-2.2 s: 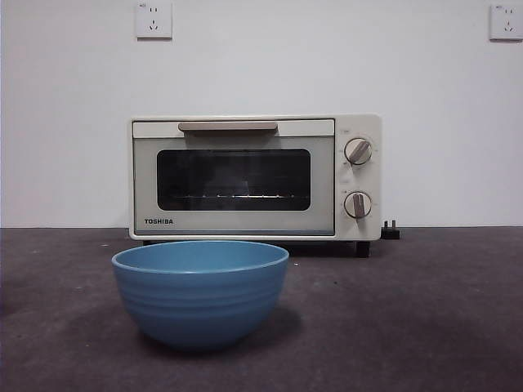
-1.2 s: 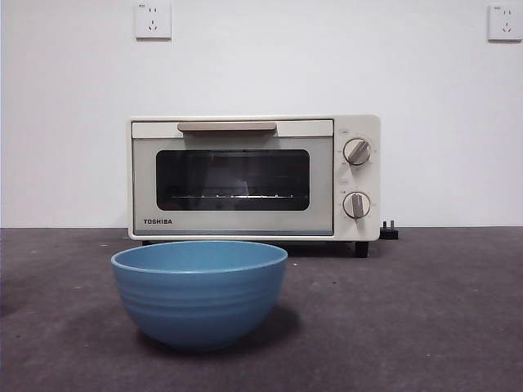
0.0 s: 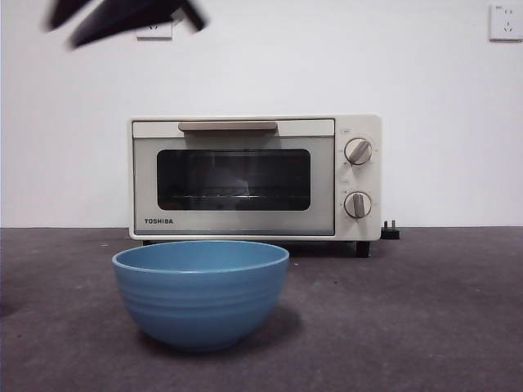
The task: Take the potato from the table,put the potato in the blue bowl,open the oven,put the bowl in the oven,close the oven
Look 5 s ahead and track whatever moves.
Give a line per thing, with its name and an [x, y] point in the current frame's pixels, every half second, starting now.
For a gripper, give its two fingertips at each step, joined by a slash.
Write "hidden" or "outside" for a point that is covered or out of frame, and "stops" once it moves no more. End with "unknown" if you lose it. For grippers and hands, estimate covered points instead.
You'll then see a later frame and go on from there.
orange-brown potato: hidden hidden hidden hidden hidden [20, 154] [199, 147] [196, 197] [205, 241] [187, 261] [181, 263]
right gripper: [49, 29]/[70, 46] [0, 169]/[0, 186] [0, 226]/[0, 237] [0, 265]/[0, 270] [0, 292]/[0, 294] [0, 167]/[54, 188] [184, 159]/[247, 160] [177, 214]/[244, 214] [173, 217]/[249, 223] [179, 74]/[265, 116] outside

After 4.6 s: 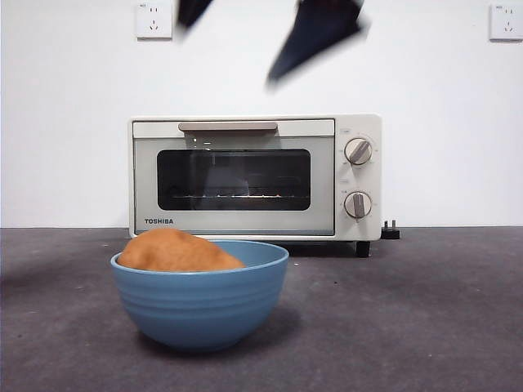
oven door with glass window: [233, 177] [233, 177] [233, 177] [233, 177] [229, 179] [227, 182] [224, 195] [221, 223] [219, 242] stops
left gripper: outside [165, 71]/[169, 68] [207, 113]/[211, 110] [198, 122]/[203, 120] [186, 132]/[191, 131] [176, 140]/[180, 138] [170, 179]/[177, 177] [160, 162]/[166, 161] [147, 113]/[154, 111] outside outside
right gripper: [181, 32]/[270, 83] outside outside outside outside outside outside outside outside [414, 35]/[459, 62] [310, 192]/[354, 211]

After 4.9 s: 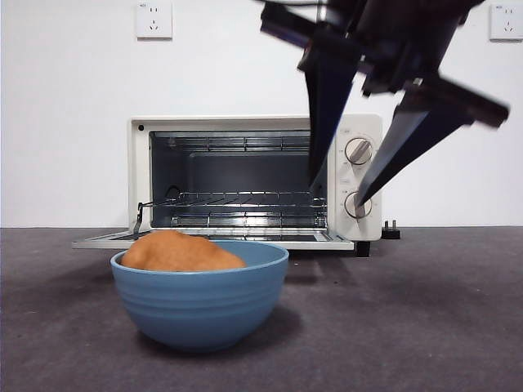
orange-brown potato: [181, 263] [191, 260] [203, 258] [228, 144] [239, 131] [245, 146] [260, 151] [262, 161] [261, 171] stops
blue bowl: [199, 292] [205, 292] [211, 291] [233, 167] [243, 150] [250, 162] [266, 165] [266, 171] [263, 178] stops
right gripper: [311, 186]/[358, 206] [301, 235]/[327, 250] [292, 282]/[299, 292] [292, 167]/[296, 177] [289, 151]/[292, 158] [288, 160]/[292, 166] [302, 162]/[306, 167] [300, 161]/[308, 167] [296, 160]/[308, 166] [302, 129]/[315, 135] [307, 93]/[320, 100]

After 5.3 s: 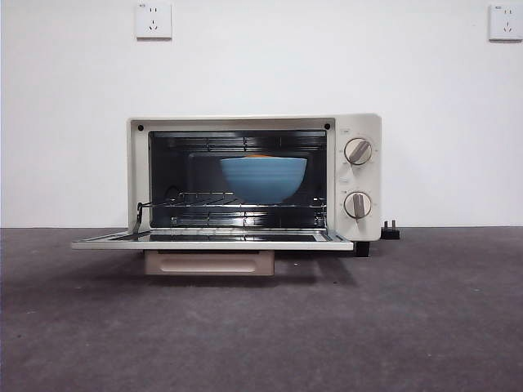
blue bowl: [263, 178] [263, 178] [263, 178] [263, 178] [263, 178] [263, 178] [263, 177] [264, 173] [265, 166] [266, 167] [266, 172]
oven door with glass window: [219, 242] [219, 242] [219, 242] [219, 242] [219, 242] [219, 242] [219, 239] [221, 226] [227, 187] [232, 176] [233, 177]
left gripper: outside [61, 94]/[69, 90] [71, 223]/[77, 218] [78, 263]/[83, 258] [77, 267]/[82, 262] [77, 271]/[81, 267] [90, 275]/[93, 271] [98, 251]/[102, 247] [119, 178]/[122, 175] [133, 131]/[136, 128] [131, 118]/[135, 115]

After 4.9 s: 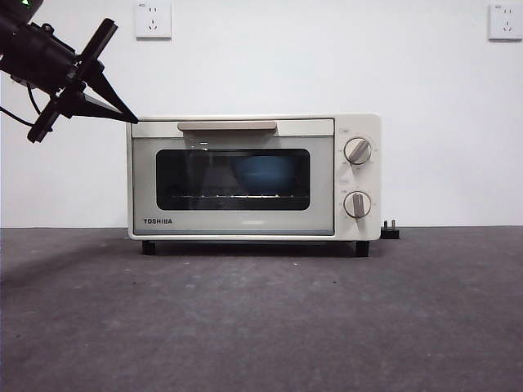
left gripper: [135, 123]/[138, 120] [105, 81]/[109, 78] [69, 28]/[74, 24] outside [10, 6]/[16, 2] outside outside outside outside outside outside

